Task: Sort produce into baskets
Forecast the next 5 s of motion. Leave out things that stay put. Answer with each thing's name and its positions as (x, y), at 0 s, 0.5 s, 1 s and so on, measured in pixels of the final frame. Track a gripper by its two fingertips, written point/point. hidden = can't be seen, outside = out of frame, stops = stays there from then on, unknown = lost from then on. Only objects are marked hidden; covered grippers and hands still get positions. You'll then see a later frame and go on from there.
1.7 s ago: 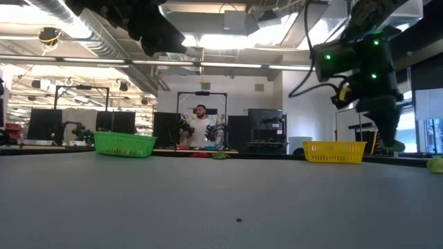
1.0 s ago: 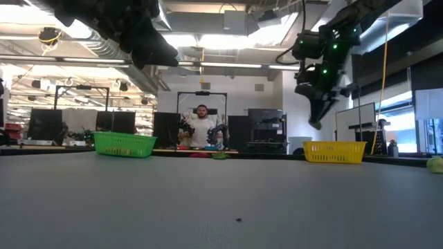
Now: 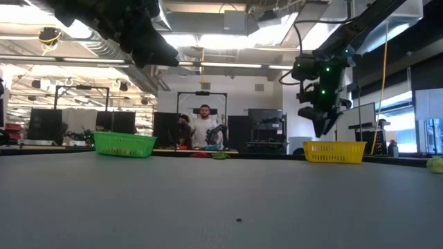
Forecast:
green vegetable with stem: hidden hidden hidden hidden hidden hidden hidden hidden (37, 129) (132, 73) (196, 35)
robot's left gripper: (178, 63)/(177, 55) (180, 61)/(178, 53) (179, 62)/(177, 51) (159, 67)/(154, 54) (77, 91)/(63, 79) (10, 114)/outside outside outside (37, 129)/(32, 129) (165, 53)/(164, 52) (197, 31)/(197, 28)
robot's right gripper: (318, 137)/(324, 134) (284, 118)/(289, 118) (253, 93)/(257, 96) (245, 79)/(247, 83) (245, 79)/(247, 83) (244, 79)/(246, 82) (245, 80)/(247, 83) (245, 80)/(247, 83) (246, 81)/(248, 85) (235, 67)/(238, 77) (219, 64)/(221, 71)

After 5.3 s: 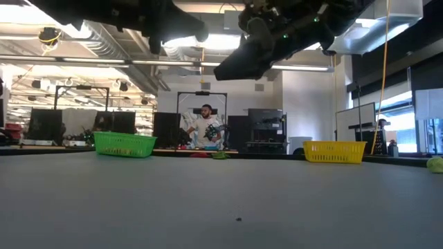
green vegetable with stem: (201, 33) (204, 30) (205, 28) (206, 30) (206, 33) (206, 35) (213, 44) (231, 62) (267, 93) (295, 112) (315, 121)
robot's left gripper: (202, 29)/(203, 26) (204, 27)/(205, 24) (207, 25)/(207, 22) (207, 28)/(208, 25) (207, 31)/(207, 28) (207, 32)/(207, 29) (206, 38)/(207, 30) (185, 46)/(186, 36) (171, 67)/(174, 57) (169, 71)/(172, 62) (168, 73)/(171, 64)
robot's right gripper: (215, 72)/(217, 78) (207, 52)/(210, 59) (204, 38)/(206, 43) (204, 36)/(205, 38) (204, 34)/(205, 44) (203, 35)/(204, 39) (205, 39)/(205, 40) (230, 61)/(230, 62) (269, 98)/(270, 98) (296, 114)/(297, 114) (318, 122)/(319, 122)

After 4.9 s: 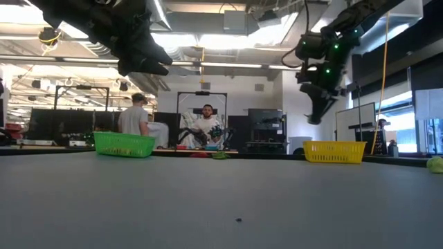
green vegetable with stem: (314, 120) (320, 124) (327, 133) (325, 137) (323, 142) hidden hidden hidden hidden hidden hidden
robot's right gripper: (314, 121)/(315, 120) (321, 126)/(322, 126) (327, 134)/(329, 134) (332, 135)/(334, 135) (325, 141)/(326, 141) (318, 141)/(324, 140) (274, 110)/(281, 112) (239, 122)/(247, 126) (218, 137)/(225, 139) (222, 149)/(228, 152) (219, 150)/(223, 153)

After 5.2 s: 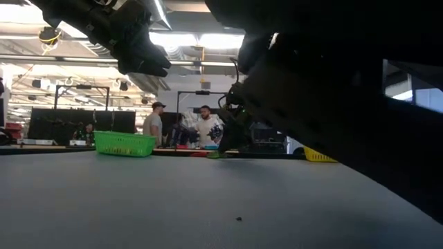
robot's left gripper: (167, 75)/(170, 67) (165, 78)/(168, 71) (165, 77)/(169, 70) (165, 77)/(169, 70) (165, 77)/(169, 70) (165, 77)/(169, 70) (165, 77)/(169, 70) (166, 77)/(169, 69) (171, 81)/(176, 71) (181, 107)/(190, 102) (202, 131)/(208, 129)
robot's right gripper: (219, 150)/(221, 152) (223, 153)/(223, 154) (221, 152)/(224, 154) (217, 151)/(217, 152) (216, 153)/(217, 153) (215, 152)/(216, 152) (215, 152)/(215, 152) (220, 129)/(220, 129) (252, 113)/(252, 115) (267, 113)/(267, 115) (266, 121)/(266, 122)

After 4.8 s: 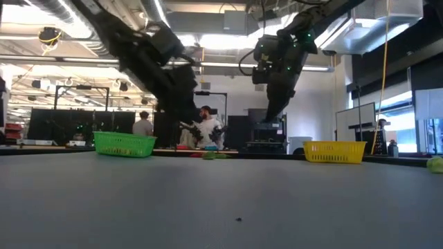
oblong green vegetable: (209, 156) (209, 156) (208, 150) (207, 142) (202, 91) (186, 81) (170, 72) (164, 65) (163, 59) (164, 56) (164, 54)
robot's left gripper: (192, 123)/(200, 121) (209, 142)/(215, 141) (207, 156)/(209, 157) (209, 143)/(210, 143) (199, 91)/(200, 91) (174, 66)/(174, 65) (170, 65)/(170, 64) (161, 68)/(161, 67) (163, 62)/(164, 61) (166, 59)/(166, 57) (165, 56)/(165, 55)
robot's right gripper: (267, 121)/(267, 122) (266, 121)/(266, 121) (265, 120)/(266, 121) (262, 119)/(263, 120) (245, 109)/(247, 111) (228, 97)/(230, 99) (215, 87)/(216, 89) (197, 58)/(198, 69) (185, 56)/(188, 67) (186, 57)/(189, 69) (171, 48)/(175, 60)

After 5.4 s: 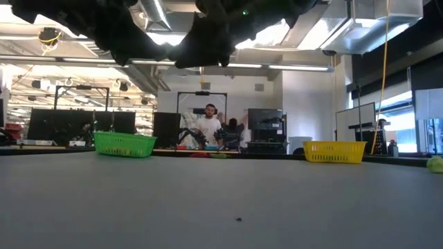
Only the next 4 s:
oblong green vegetable: (165, 53) (165, 53) (164, 53) (164, 54) (169, 55) (199, 64) (257, 92) (306, 124) (328, 139)
robot's left gripper: (164, 55)/(164, 53) (165, 55)/(164, 54) (165, 56)/(164, 55) (164, 56)/(163, 55) (163, 60)/(163, 56) (153, 62)/(152, 51) (157, 67)/(159, 60) (159, 72)/(162, 66) (159, 71)/(161, 65)
robot's right gripper: (172, 60)/(178, 68) (171, 54)/(174, 64) (171, 54)/(175, 64) (163, 48)/(165, 54) (165, 57)/(166, 58) (204, 57)/(204, 57) (258, 91)/(258, 92) (307, 121)/(308, 121) (328, 138)/(330, 138)

